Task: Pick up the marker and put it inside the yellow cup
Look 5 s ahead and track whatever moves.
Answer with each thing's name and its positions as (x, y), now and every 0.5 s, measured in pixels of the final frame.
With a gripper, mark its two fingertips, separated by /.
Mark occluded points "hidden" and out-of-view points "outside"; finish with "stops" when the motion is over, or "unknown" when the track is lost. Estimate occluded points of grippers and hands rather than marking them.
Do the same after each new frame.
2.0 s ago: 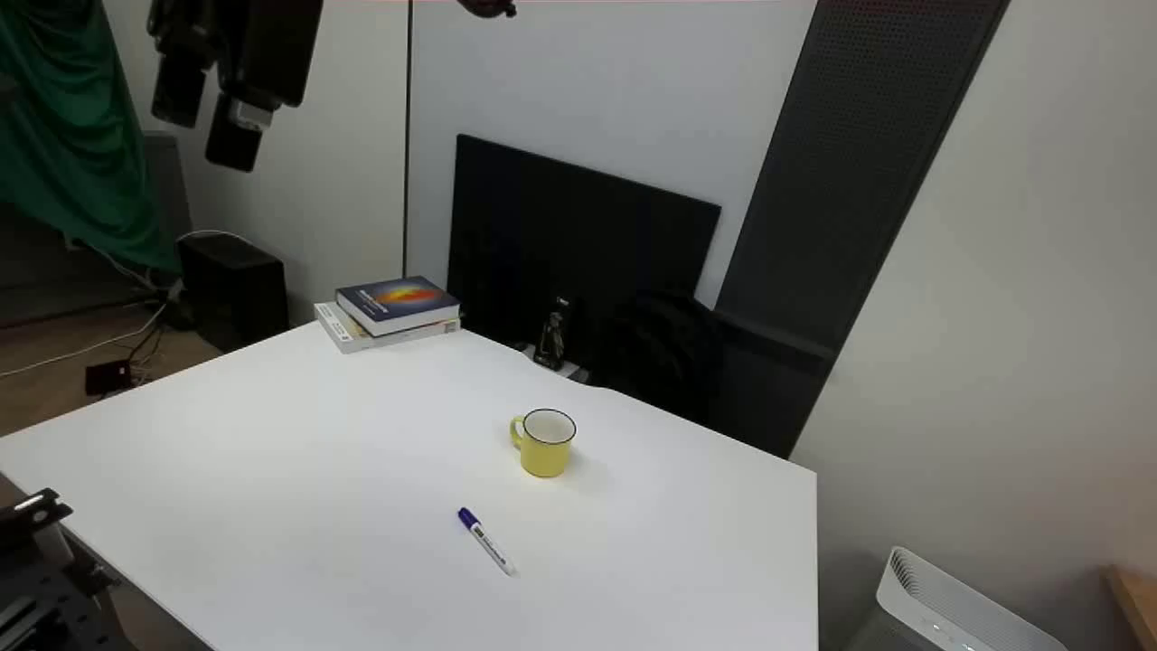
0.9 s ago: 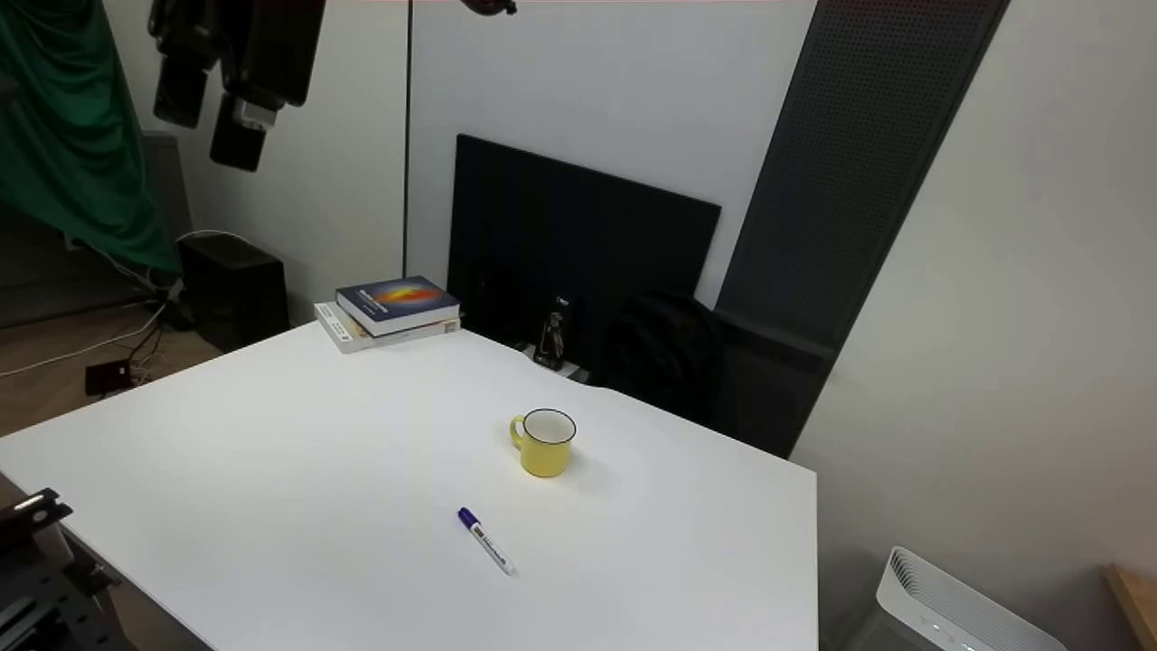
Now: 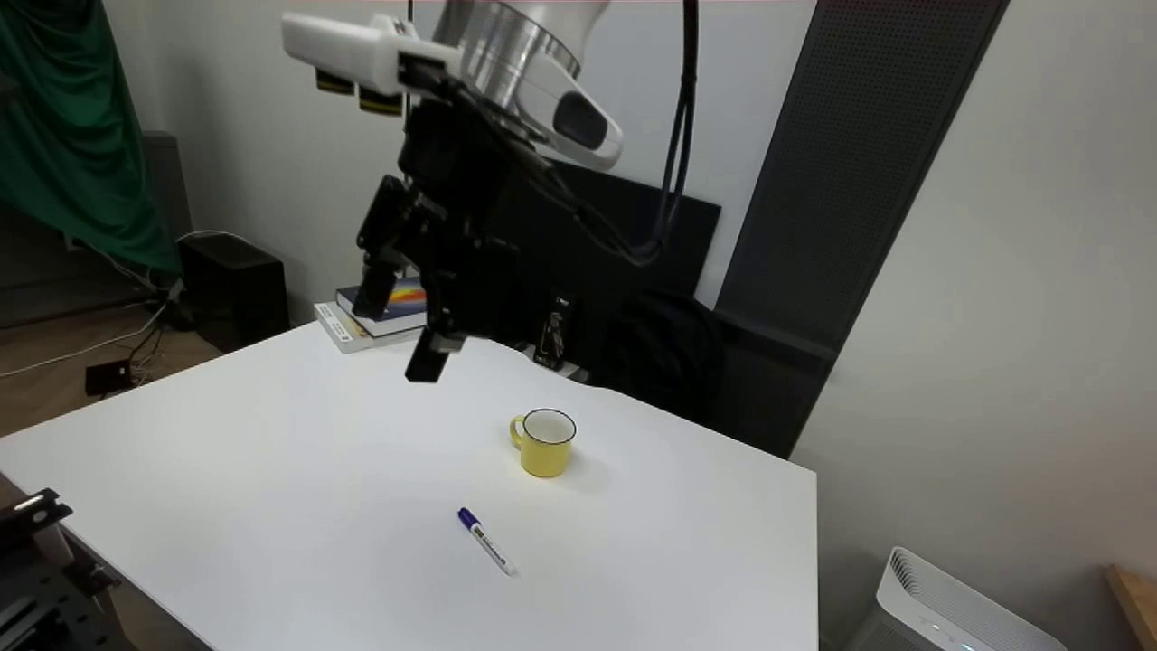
gripper: (423, 372)/(372, 315) (489, 436)/(423, 380) (577, 455)/(482, 423) (605, 461)/(508, 449) (624, 473)/(532, 479) (624, 473)/(532, 479) (611, 529)/(518, 536) (673, 538)/(610, 576) (708, 512)/(661, 552) (640, 483)/(604, 515) (609, 482)/(566, 503)

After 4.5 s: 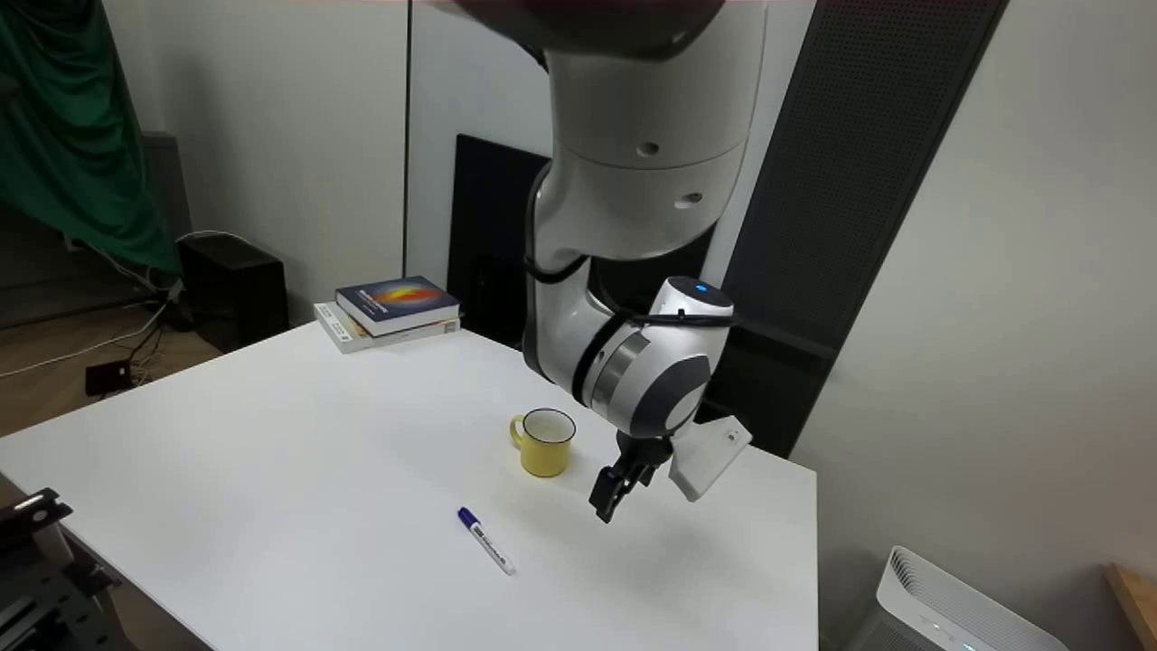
white marker with blue cap: (486, 541) (486, 541) (486, 541) (486, 541) (486, 541) (486, 541) (486, 541) (486, 541) (500, 542) (536, 563) (592, 539)
gripper: (644, 483)/(608, 517) (611, 482)/(569, 504) (574, 491)/(528, 509) (554, 509)/(505, 524) (539, 522)/(494, 543) (531, 519)/(486, 543) (537, 521)/(489, 544) (527, 530)/(483, 550) (520, 543)/(500, 552) (542, 574)/(532, 576) (599, 550)/(587, 550)

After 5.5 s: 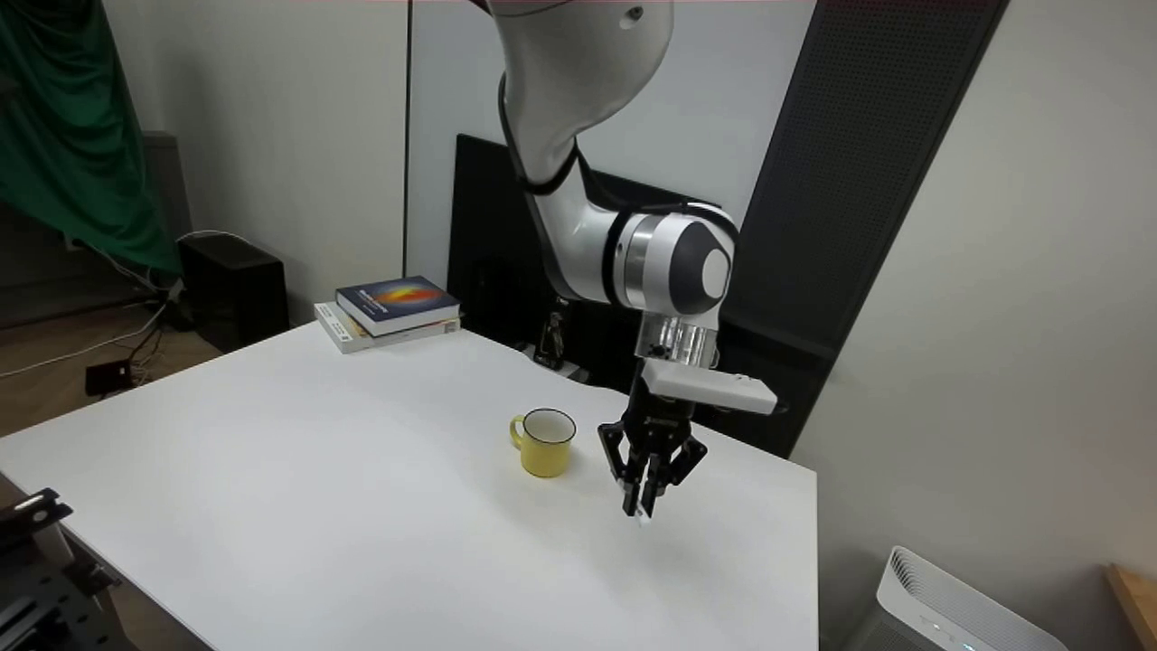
white marker with blue cap: (638, 501) (672, 472) (663, 450) (630, 434) (597, 418) (581, 427) (566, 438) (582, 450) (599, 448) stops
gripper: (644, 513)/(632, 511) (681, 482)/(669, 481) (672, 460)/(662, 459) (640, 433)/(630, 433) (610, 428)/(602, 428) (597, 437)/(589, 438) (580, 449)/(572, 448) (600, 458)/(592, 457) (614, 456)/(606, 455) stops

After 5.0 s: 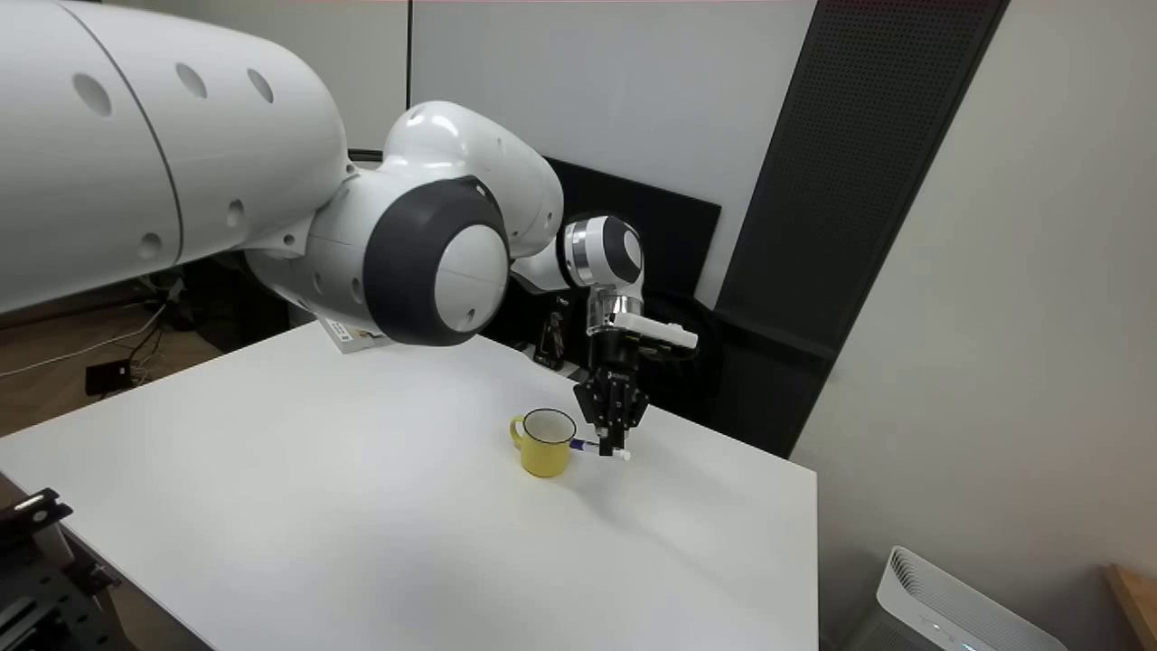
white marker with blue cap: (600, 448) (600, 448) (588, 443) (578, 439) (574, 436) (572, 433) (570, 431) (573, 435) (564, 437) (556, 440) (555, 441)
gripper: (616, 456)/(607, 455) (616, 456)/(607, 455) (609, 453)/(601, 453) (587, 441)/(579, 441) (605, 436)/(598, 438) (597, 435)/(591, 437) (587, 430)/(581, 433) (591, 433)/(587, 436) (595, 432)/(585, 439) (601, 423)/(577, 437) (606, 414)/(567, 420)

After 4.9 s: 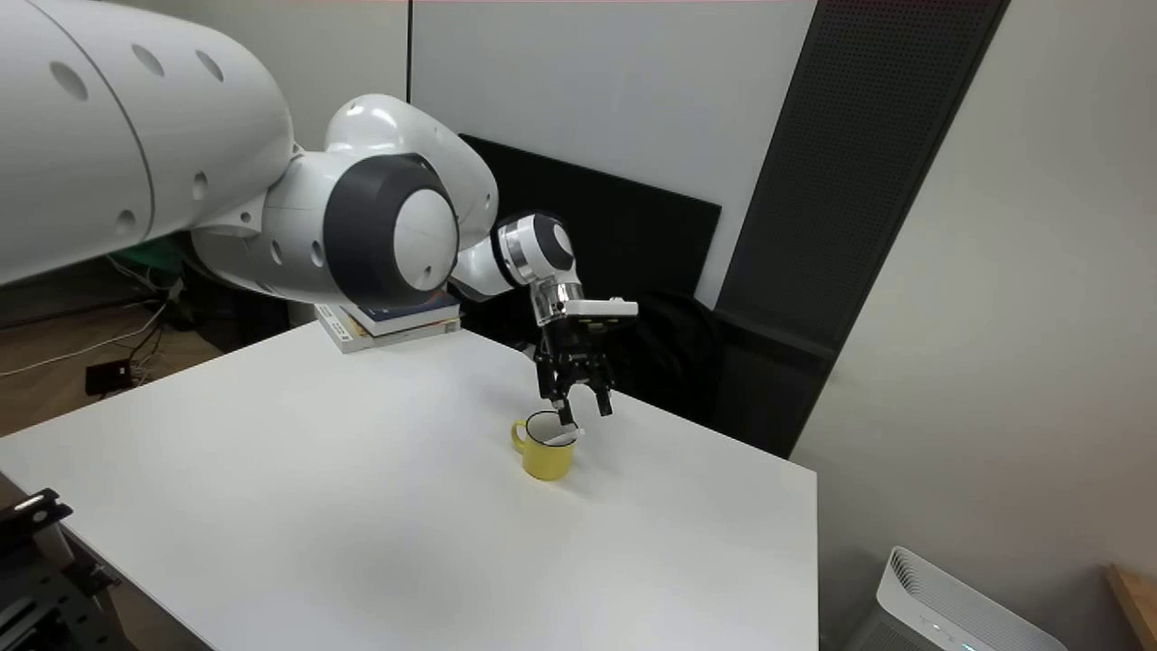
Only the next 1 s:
gripper: (605, 414)/(569, 423) (613, 419)/(566, 419) (628, 421)/(579, 416)

